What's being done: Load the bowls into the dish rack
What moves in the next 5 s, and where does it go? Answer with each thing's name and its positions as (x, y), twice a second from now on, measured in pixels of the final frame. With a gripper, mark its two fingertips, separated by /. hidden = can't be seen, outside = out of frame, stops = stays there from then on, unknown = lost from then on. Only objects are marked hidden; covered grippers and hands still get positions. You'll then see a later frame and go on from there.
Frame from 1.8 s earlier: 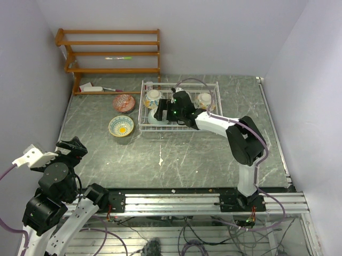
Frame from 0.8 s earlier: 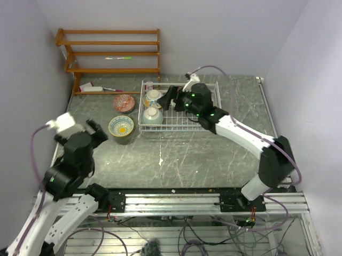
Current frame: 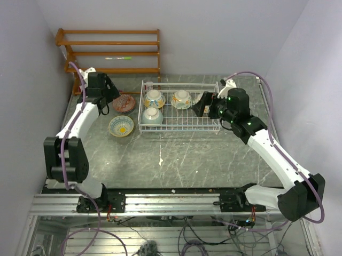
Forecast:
blue zigzag bowl with red interior: (124, 103) (124, 103) (124, 103) (124, 103) (123, 104) (117, 103) (134, 94) (168, 81) (188, 96) (194, 109) (192, 111)
robot's left gripper: (103, 102)/(116, 94) (119, 92)/(131, 87) (126, 100)/(138, 97) (127, 102)/(137, 99) (128, 108)/(135, 106) (127, 103)/(127, 103) (127, 81)/(127, 81) (171, 76)/(171, 76) (197, 97)/(197, 97) (198, 106)/(198, 106) (197, 109)/(197, 109)
robot's right gripper: (193, 107)/(210, 107) (204, 113)/(220, 114) (205, 114)/(220, 116) (205, 115)/(220, 117) (205, 115)/(220, 117) (207, 113)/(222, 116) (210, 110)/(224, 113) (213, 106)/(228, 110) (216, 104)/(231, 109) stops

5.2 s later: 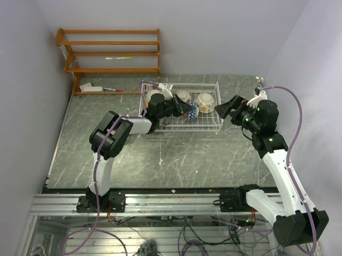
blue zigzag bowl with red interior: (191, 111) (188, 111) (184, 110) (180, 111) (177, 112) (176, 115) (176, 119) stops
robot's left gripper: (195, 110)/(195, 110) (190, 113)/(191, 112) (181, 110)/(183, 110) (176, 116)/(180, 114) (168, 118)/(175, 116) (164, 119)/(172, 117) (158, 118)/(170, 116) (149, 98)/(163, 98) (109, 122)/(122, 115) (116, 132)/(128, 125) (120, 123)/(132, 116)
robot's right gripper: (216, 107)/(230, 112) (215, 108)/(229, 113) (214, 109)/(227, 114) (213, 110)/(226, 115) (212, 110)/(225, 116) (212, 111)/(225, 116) (212, 110)/(225, 116) (211, 111)/(224, 116) (209, 112)/(221, 117) stops

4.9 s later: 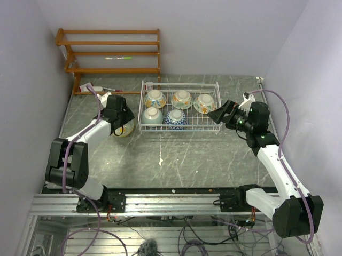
yellow bowl with patterned interior: (121, 126) (121, 126) (121, 126) (116, 126) (114, 129) (113, 131) (115, 129) (121, 106) (158, 96) (195, 97) (206, 105)
robot's left gripper: (120, 124)/(131, 116) (121, 125)/(133, 118) (125, 124)/(132, 120) (123, 117)/(123, 117) (120, 121)/(120, 121) (119, 124)/(119, 124) (117, 123)/(117, 123) (119, 100)/(119, 100) (157, 87)/(157, 87) (194, 94)/(194, 94) (204, 102)/(204, 102)
robot's right gripper: (208, 113)/(220, 118) (208, 114)/(221, 118) (209, 114)/(221, 118) (210, 114)/(222, 118) (209, 114)/(222, 119) (209, 115)/(221, 120) (209, 115)/(221, 120) (212, 107)/(225, 112) (217, 99)/(229, 105) (227, 94)/(240, 100) (227, 96)/(241, 102)

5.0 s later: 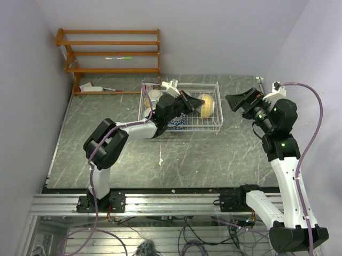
yellow bowl with patterned interior: (207, 106) (208, 114) (209, 114) (208, 115) (205, 116) (201, 117) (198, 118) stops
robot's left gripper: (205, 103)/(205, 103) (206, 109)/(206, 109) (207, 110)/(207, 110) (205, 111)/(205, 111) (199, 113)/(201, 112) (189, 116)/(194, 113) (186, 116)/(193, 112) (178, 110)/(187, 107) (165, 104)/(178, 102) (140, 114)/(158, 113) (138, 118)/(156, 118)
robot's right gripper: (227, 96)/(241, 102) (226, 100)/(240, 106) (226, 100)/(239, 106) (224, 102)/(237, 109) (223, 103)/(237, 109) (222, 104)/(236, 110) (222, 103)/(235, 109) (220, 103)/(232, 108) (203, 105)/(216, 110) (192, 110)/(208, 114) (193, 111)/(209, 116)

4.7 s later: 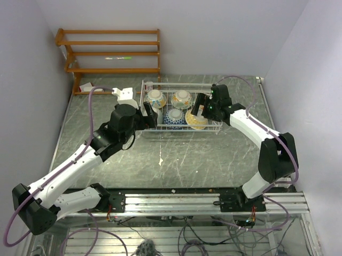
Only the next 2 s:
robot's right gripper: (192, 112)/(208, 117) (193, 112)/(208, 116) (197, 110)/(205, 112) (200, 105)/(206, 106) (196, 104)/(211, 108)

